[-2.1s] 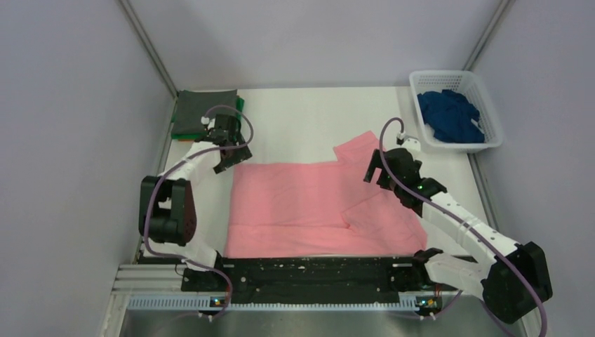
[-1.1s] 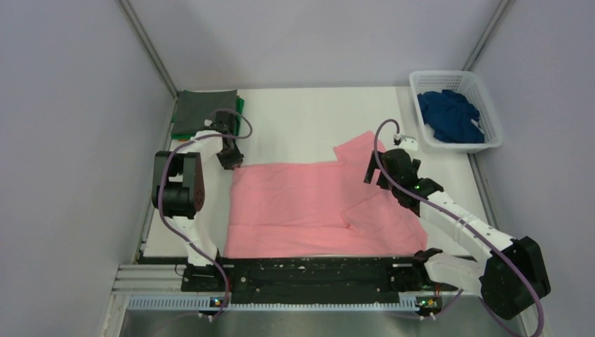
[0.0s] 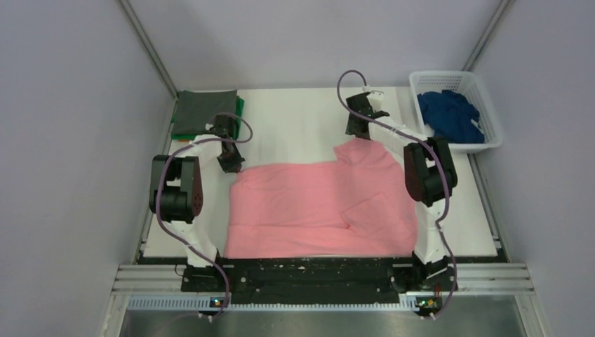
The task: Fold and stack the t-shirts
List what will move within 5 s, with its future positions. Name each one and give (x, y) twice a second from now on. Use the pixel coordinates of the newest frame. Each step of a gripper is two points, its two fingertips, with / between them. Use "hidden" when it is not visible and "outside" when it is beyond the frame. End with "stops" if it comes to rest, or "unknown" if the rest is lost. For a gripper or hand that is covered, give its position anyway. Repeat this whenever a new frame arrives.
pink t-shirt: (325, 206) (325, 206) (325, 206) (325, 207) (326, 211) (327, 219) (327, 223) (327, 223) (327, 223) stops
robot's left gripper: (238, 171)/(238, 171) (238, 171)/(238, 171) (239, 171)/(239, 171) (239, 169)/(239, 169) (239, 179)/(239, 179) (235, 193)/(235, 193) (233, 206)/(233, 206) (217, 222)/(236, 203) (240, 209)/(258, 192) (246, 212)/(265, 197) (244, 213)/(264, 198)
robot's right gripper: (356, 131)/(375, 135) (361, 134)/(371, 136) (365, 136)/(367, 137) (371, 144)/(372, 144) (382, 155)/(383, 155) (396, 182)/(396, 182) (402, 204)/(403, 204) (389, 230)/(401, 235) (359, 210)/(384, 214) (346, 216)/(368, 217) (340, 240)/(357, 235)

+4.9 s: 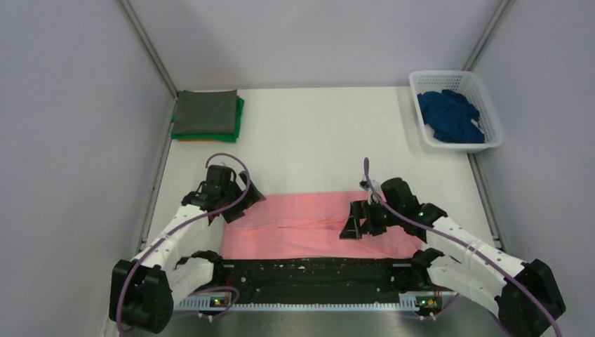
pink t-shirt: (323, 225) (323, 225) (323, 219) (315, 185) (306, 168) (301, 166) (301, 166) (301, 166) (301, 166) (303, 169) (306, 176)
robot's left gripper: (244, 213)/(264, 198) (247, 215)/(267, 201) (265, 216)/(286, 205) (281, 219)/(303, 208) (318, 213)/(341, 206) (318, 209)/(342, 204) (254, 225)/(276, 214) (265, 234)/(271, 231) (272, 231)/(272, 231) (277, 245)/(277, 245) (284, 244)/(284, 244)
robot's right gripper: (340, 236)/(357, 231) (345, 232)/(366, 229) (354, 204)/(376, 213) (335, 136)/(354, 143) (294, 112)/(311, 115) (297, 100)/(318, 100) (318, 173)/(339, 167) (311, 230)/(329, 220) (316, 248)/(327, 241) (328, 250)/(328, 250) (334, 245)/(334, 245)

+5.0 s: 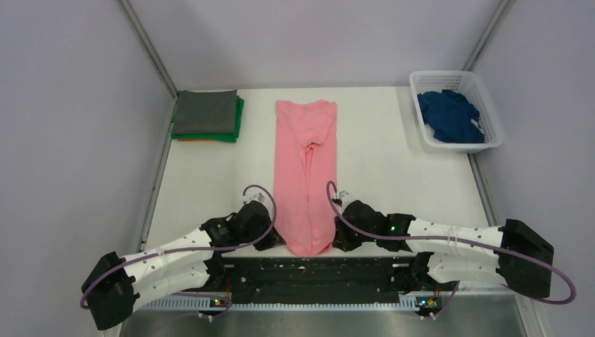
pink t-shirt: (306, 177) (306, 159) (306, 150) (306, 150) (306, 150) (306, 150) (306, 150) (307, 150) (310, 157) (312, 175) (312, 176)
robot's left gripper: (284, 241)/(284, 241) (283, 188)/(283, 188) (282, 159)/(282, 159) (284, 159)/(285, 158) (268, 151)/(288, 140) (264, 201)/(283, 190) (280, 193)/(280, 193) (281, 193)/(281, 193) (281, 195)/(281, 195) (280, 218)/(280, 218) (274, 205)/(274, 205)
robot's right gripper: (333, 243)/(334, 243) (330, 189)/(330, 189) (332, 162)/(333, 162) (333, 156)/(333, 156) (322, 145)/(342, 149) (329, 188)/(349, 191) (326, 192)/(342, 195) (330, 197)/(338, 199) (335, 200)/(335, 200) (341, 225)/(341, 225) (340, 199)/(341, 199)

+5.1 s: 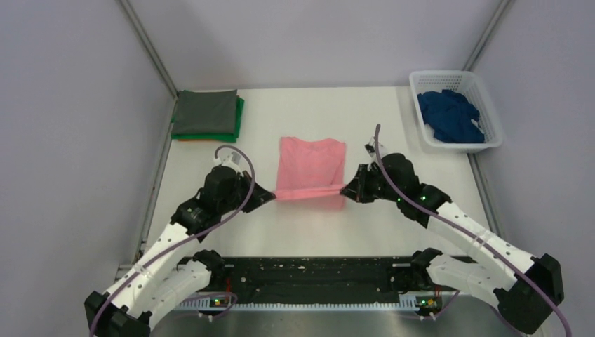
pink t-shirt: (311, 174) (309, 172) (309, 168) (309, 164) (309, 162) (308, 163) (306, 171) (303, 181) (304, 181) (304, 181) (297, 167)
robot's left gripper: (273, 196)/(273, 196) (275, 168)/(275, 168) (279, 145)/(279, 145) (286, 132)/(286, 132) (274, 137)/(293, 125) (286, 166)/(303, 155) (282, 190)/(298, 179) (258, 198)/(279, 187) (253, 196)/(274, 184) (272, 186)/(287, 178) (279, 168)/(279, 168)
robot's right gripper: (342, 191)/(342, 191) (343, 171)/(343, 171) (344, 155)/(344, 155) (342, 147)/(342, 147) (338, 140)/(354, 147) (305, 172)/(317, 176) (314, 187)/(327, 191) (326, 186)/(344, 188) (357, 170)/(379, 176) (359, 171)/(382, 178) (360, 172)/(383, 179)

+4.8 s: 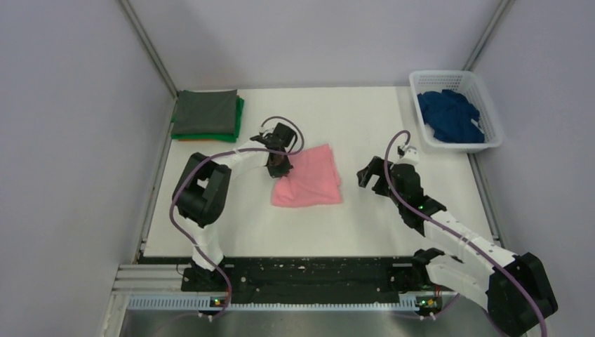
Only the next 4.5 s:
pink t-shirt: (307, 177) (278, 147) (239, 115) (224, 99) (223, 103) (212, 103) (209, 103) (205, 106) stops
robot's left gripper: (283, 175)/(283, 175) (262, 140)/(262, 140) (231, 100)/(231, 100) (217, 76)/(217, 76) (216, 84)/(216, 84) (196, 87)/(196, 87) (189, 92)/(189, 92) (173, 90)/(188, 92) (176, 93)/(201, 91) (223, 148)/(247, 140)
robot's right gripper: (359, 172)/(383, 179) (361, 173)/(384, 180) (364, 174)/(388, 181) (365, 175)/(390, 182) (366, 175)/(391, 182) (367, 177)/(393, 183) (369, 174)/(394, 181) (370, 176)/(396, 182) (371, 171)/(398, 178) (376, 174)/(401, 182)

